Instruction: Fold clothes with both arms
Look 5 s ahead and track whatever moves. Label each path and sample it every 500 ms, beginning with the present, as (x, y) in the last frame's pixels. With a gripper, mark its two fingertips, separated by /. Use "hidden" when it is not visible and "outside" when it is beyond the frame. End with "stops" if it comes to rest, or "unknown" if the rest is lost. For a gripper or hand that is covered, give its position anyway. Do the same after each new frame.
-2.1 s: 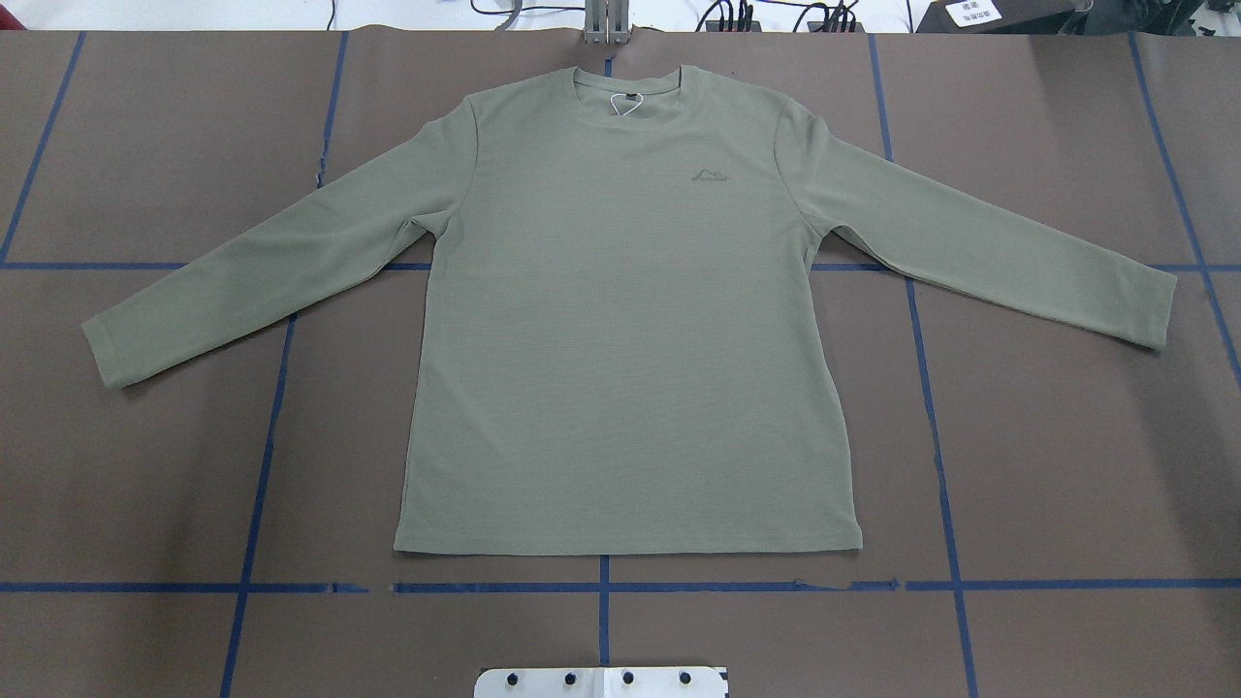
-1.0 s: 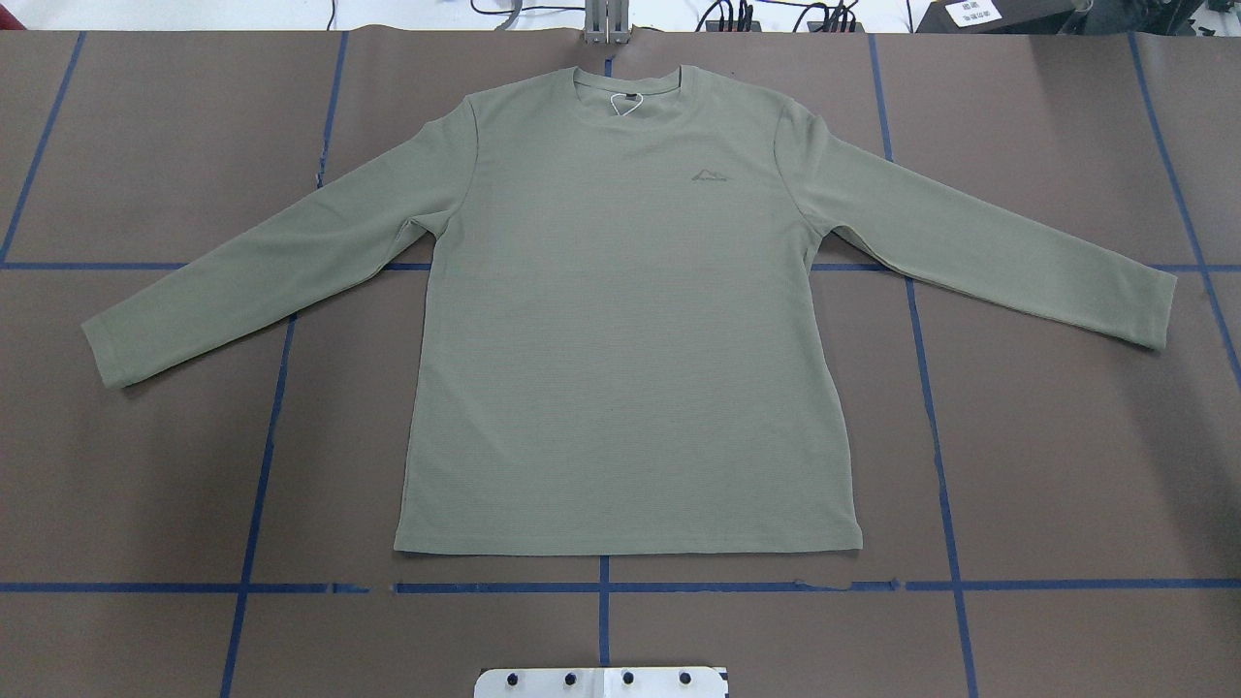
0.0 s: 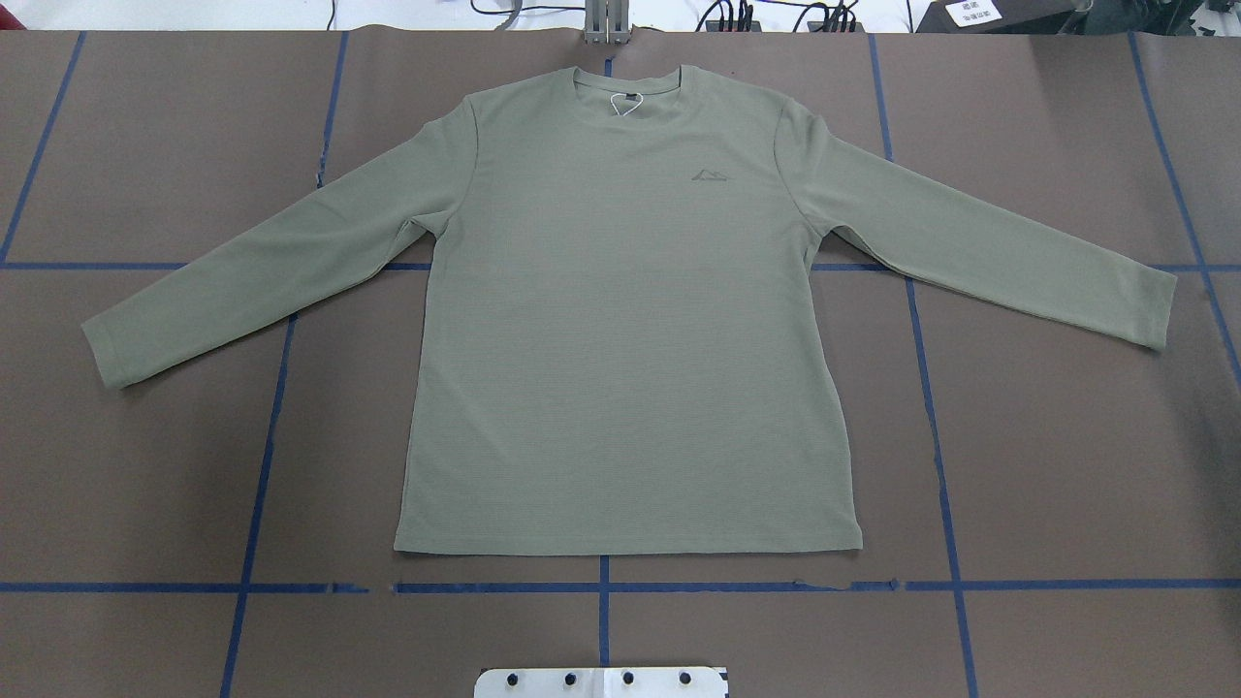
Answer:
robot's right gripper: outside (1187, 289)/outside (1162, 291)/(1220, 279) (1143, 305)/(1199, 292) (1140, 317)/(1196, 303) (1141, 319)/(1196, 306) (1147, 317)/(1176, 311) (1150, 312)/(1161, 309) (1134, 293)/(1136, 292) (1055, 227)/(1057, 227) (891, 138)/(893, 139)

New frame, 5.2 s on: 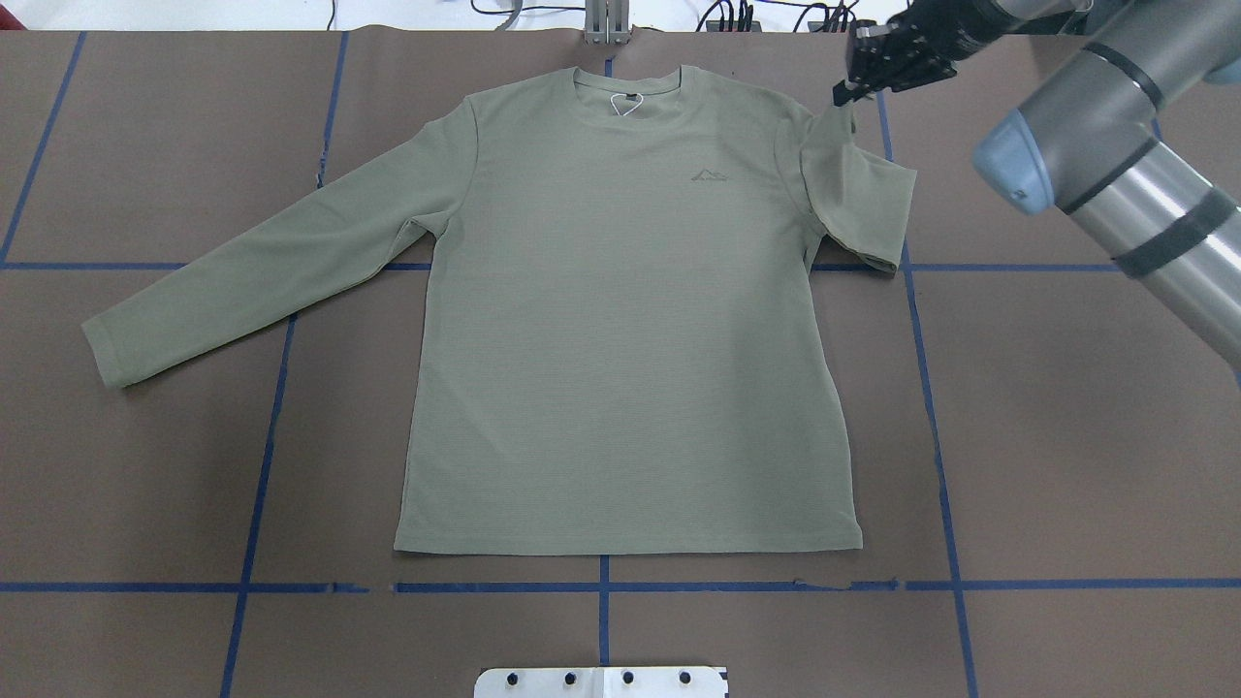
robot's left gripper: outside outside outside outside outside outside outside outside/(40, 233) (52, 314)/(121, 297) (64, 344)/(132, 321) (56, 353)/(125, 330)
robot's right gripper: (836, 101)/(838, 101) (657, 25)/(660, 26) (522, 117)/(524, 117) (501, 200)/(503, 200) (464, 194)/(469, 193) (406, 172)/(473, 162) (417, 178)/(493, 176) (523, 181)/(604, 183) (676, 168)/(758, 172) (769, 183)/(853, 182) (781, 189)/(865, 187)

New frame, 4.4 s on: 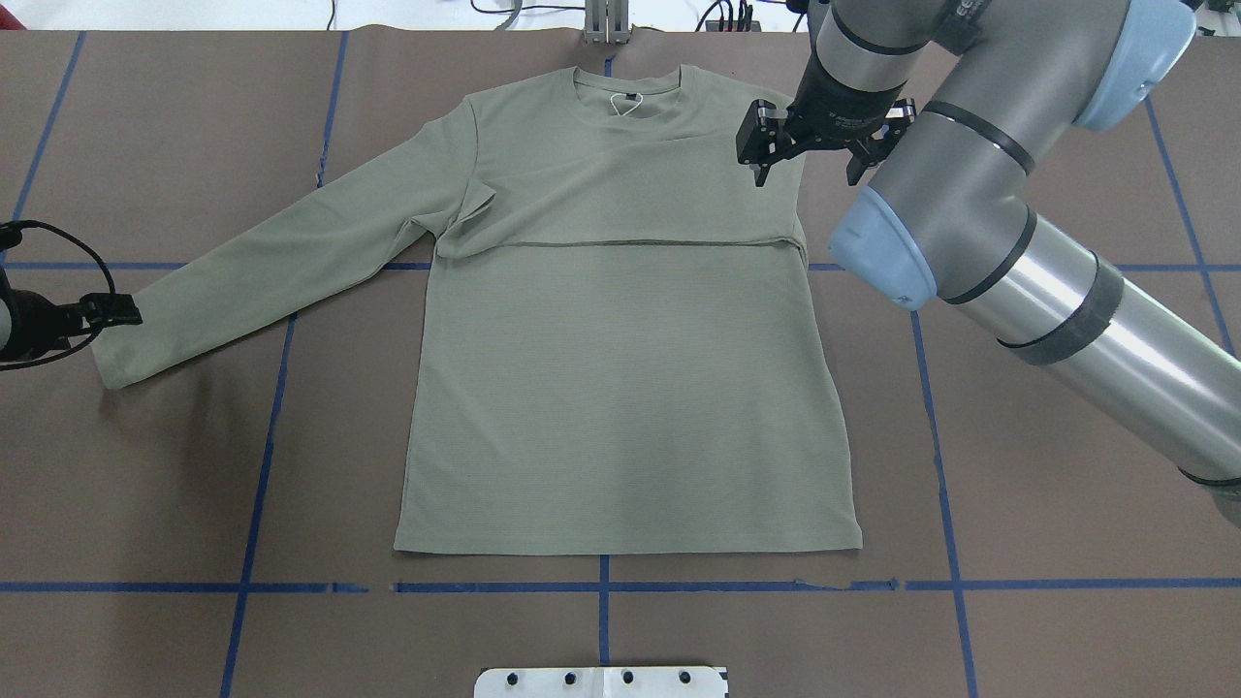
sage green long-sleeve shirt: (582, 318) (582, 318) (582, 318) (582, 318) (582, 318) (582, 318) (583, 318) (587, 318) (599, 317) (612, 316) (620, 317)
robot's left gripper: (67, 341)/(135, 319) (56, 351)/(124, 328) (61, 356)/(129, 334) (65, 359)/(132, 337) (82, 363)/(134, 343) (91, 360)/(135, 343) (110, 353)/(115, 351) (133, 341)/(135, 340) (248, 275)/(250, 274) (357, 158)/(359, 157) (534, 37)/(536, 35)
robot's right gripper: (759, 180)/(843, 179) (780, 188)/(864, 187) (783, 189)/(867, 187) (784, 191)/(869, 189) (784, 190)/(868, 188) (783, 190)/(868, 188) (785, 190)/(870, 189) (801, 189)/(886, 187) (879, 191)/(962, 185) (995, 207)/(1076, 199) (1057, 242)/(1136, 234)

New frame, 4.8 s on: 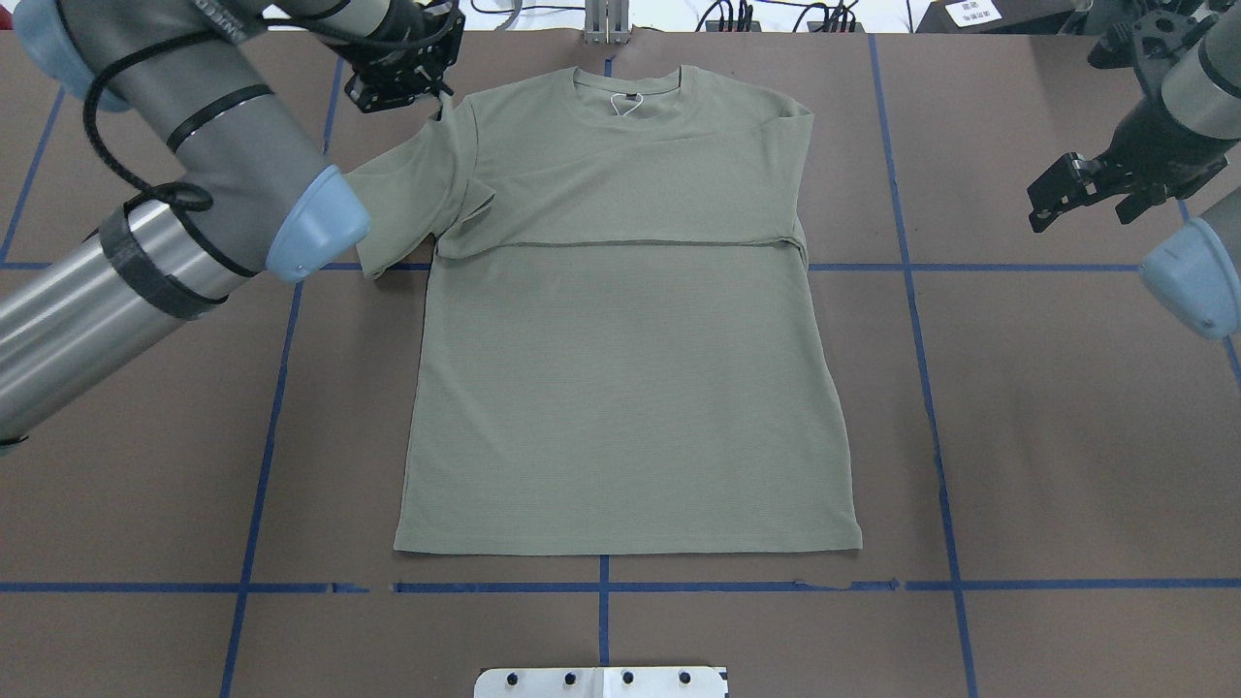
robot's left gripper: (451, 88)/(452, 86) (658, 18)/(659, 15) (755, 126)/(756, 124) (789, 201)/(790, 199) (814, 266)/(828, 247) (786, 281)/(841, 220) (716, 290)/(776, 243) (558, 317)/(629, 287) (422, 333)/(505, 315) (405, 337)/(489, 320) (404, 336)/(487, 319)
robot's right gripper: (1037, 227)/(1117, 219) (1080, 256)/(1158, 249) (1096, 259)/(1174, 252) (1094, 256)/(1171, 250) (1089, 252)/(1167, 245) (1077, 252)/(1152, 246) (1039, 257)/(1112, 254) (945, 308)/(1015, 313) (860, 422)/(931, 434) (822, 494)/(893, 504) (818, 516)/(880, 523)

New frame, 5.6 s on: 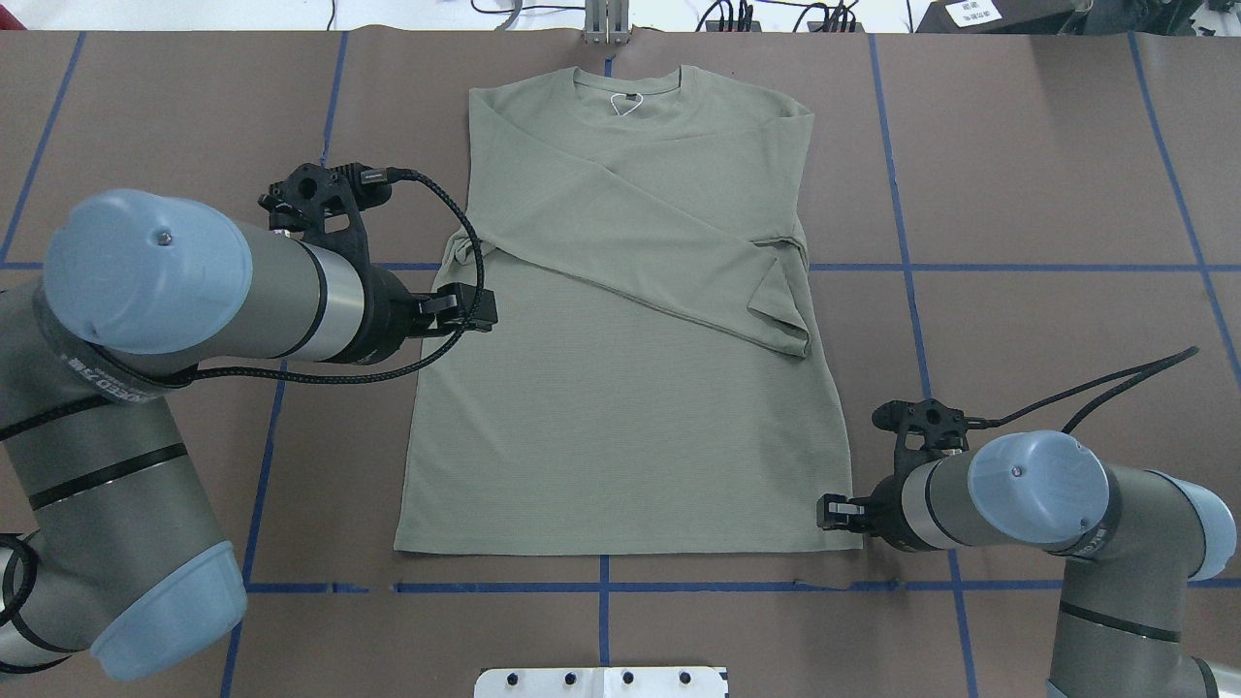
robot's left gripper: (401, 337)/(485, 320) (401, 337)/(485, 320) (402, 341)/(486, 324) (409, 429)/(490, 414) (396, 517)/(476, 499) (374, 513)/(451, 496) (371, 515)/(442, 499) (371, 517)/(439, 501) (370, 525)/(436, 509) (378, 541)/(442, 527) (389, 542)/(434, 532)
robot's right gripper: (823, 520)/(871, 526) (833, 527)/(860, 531) (842, 529)/(844, 529) (832, 523)/(835, 523) (829, 511)/(831, 512) (831, 503)/(833, 504) (833, 500)/(836, 501) stops

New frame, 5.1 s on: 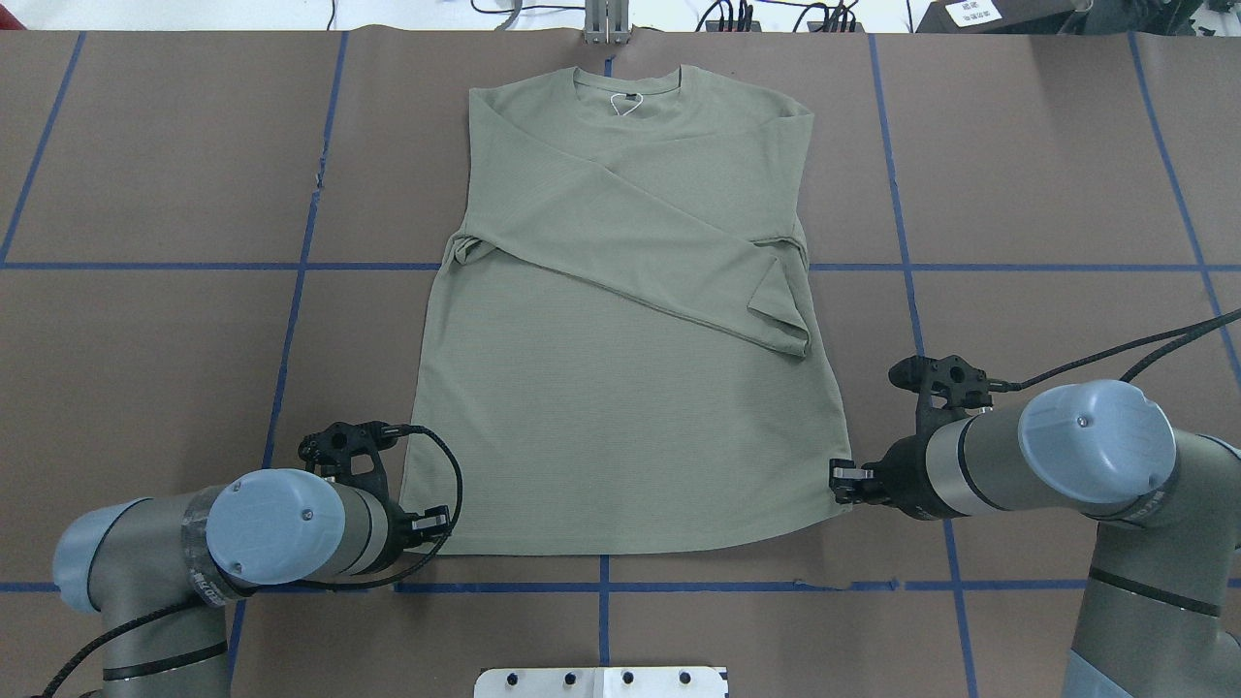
sage green long-sleeve shirt: (630, 322) (630, 322) (630, 322) (633, 326) (638, 371) (639, 447) (632, 421) (624, 358) (623, 330) (623, 307) (624, 304)
robot's left gripper: (389, 542)/(434, 532) (400, 540)/(427, 534) (414, 537)/(422, 535) (415, 538)/(419, 537) (412, 587)/(416, 586) outside (380, 672)/(385, 671) (361, 460)/(365, 459) (360, 304)/(364, 303) (391, 241)/(394, 239) (401, 221)/(404, 220)
robot's right gripper: (839, 493)/(842, 493) (843, 491)/(846, 492) (846, 490)/(848, 491) (854, 490)/(856, 491) (899, 534)/(901, 535) (937, 617)/(940, 617) (909, 523)/(912, 524) (869, 356)/(872, 357) (839, 209)/(842, 210) (823, 154)/(825, 155) (822, 158)/(824, 160)

